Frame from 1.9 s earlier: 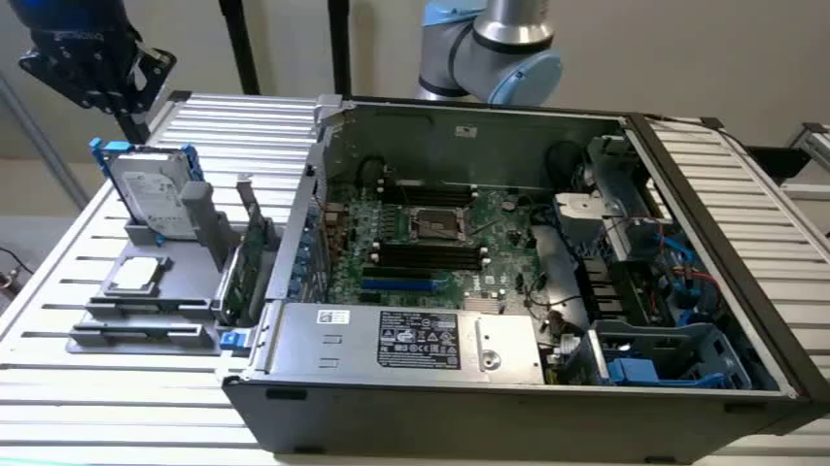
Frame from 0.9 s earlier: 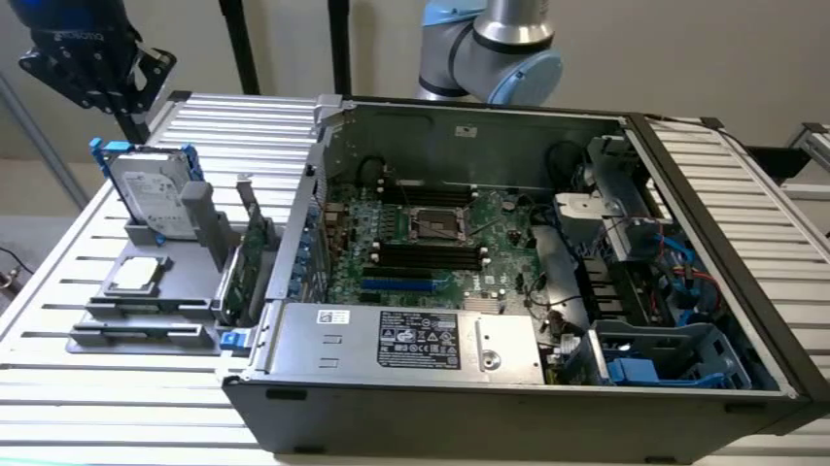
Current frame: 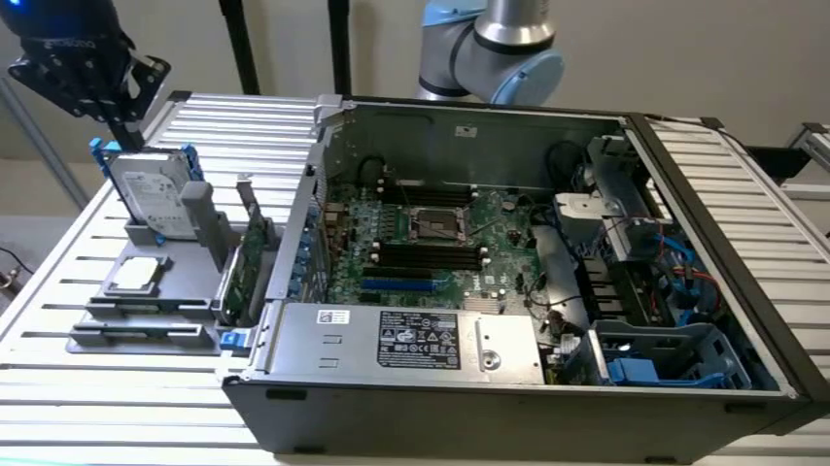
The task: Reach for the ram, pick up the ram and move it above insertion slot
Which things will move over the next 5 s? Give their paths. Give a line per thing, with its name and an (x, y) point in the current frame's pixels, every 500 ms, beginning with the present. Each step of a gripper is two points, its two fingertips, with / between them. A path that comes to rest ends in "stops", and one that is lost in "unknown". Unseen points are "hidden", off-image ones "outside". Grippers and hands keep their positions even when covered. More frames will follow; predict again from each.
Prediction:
gripper: (138, 146)/(138, 146) (129, 160)/(128, 160) (119, 175)/(119, 175) (110, 194)/(110, 194) (101, 215)/(100, 215) (95, 224)/(94, 224) stops

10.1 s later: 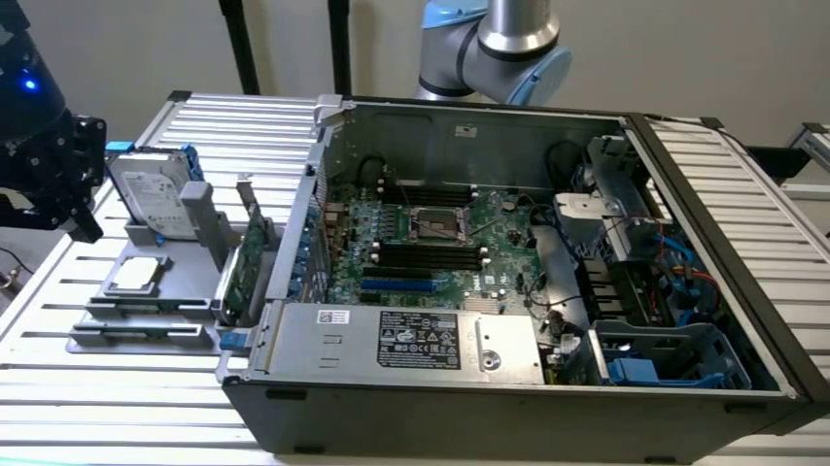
gripper: (90, 238)/(90, 239) (91, 240)/(90, 240) (91, 240)/(90, 241) (94, 238)/(90, 243) (100, 234)/(89, 251) (106, 239)/(92, 261) (109, 246)/(96, 268) (113, 254)/(99, 277) (115, 263)/(102, 285) (118, 271)/(106, 293) (121, 278)/(108, 301)

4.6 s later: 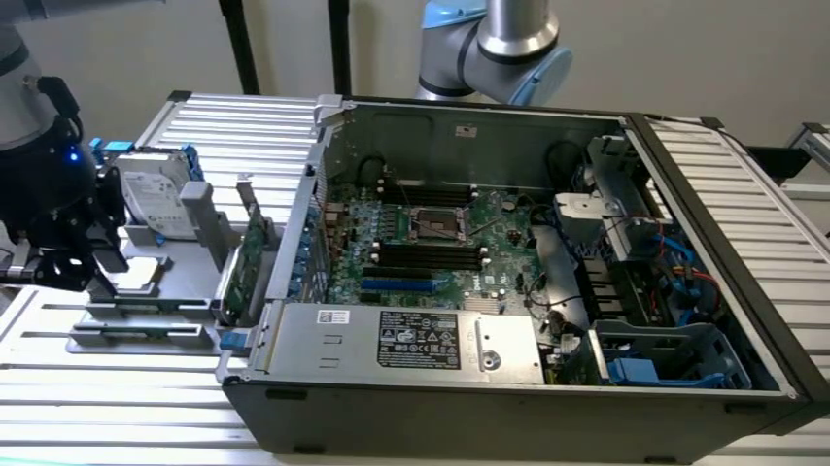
gripper: (119, 272)/(106, 295) (122, 280)/(109, 302) (125, 286)/(113, 309) (129, 291)/(117, 314) (133, 296)/(121, 319) (136, 301)/(125, 323) (140, 306)/(130, 328) (144, 311)/(133, 333) (147, 315)/(137, 337) (151, 320)/(141, 341) (154, 324)/(144, 345)

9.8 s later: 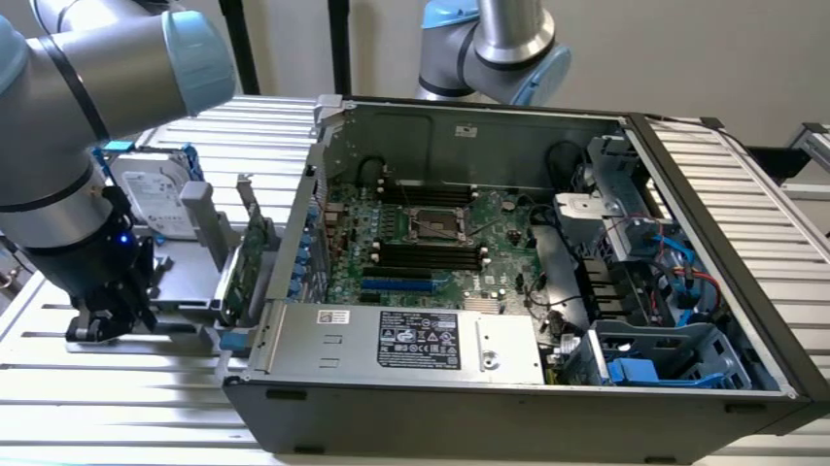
green RAM stick: (135, 329) (130, 323) (125, 317) (120, 310) (115, 302) (118, 289) (125, 275) (138, 261) (148, 245) (159, 229) (171, 214)
gripper: (147, 329)/(146, 331) (145, 325)/(144, 327) (142, 321)/(140, 323) (136, 313)/(135, 315) (130, 301)/(128, 303) (130, 289)/(129, 291) (138, 275)/(136, 277) (148, 260)/(147, 263) (160, 244)/(159, 247) (173, 227)/(172, 230) (187, 212)/(185, 214)

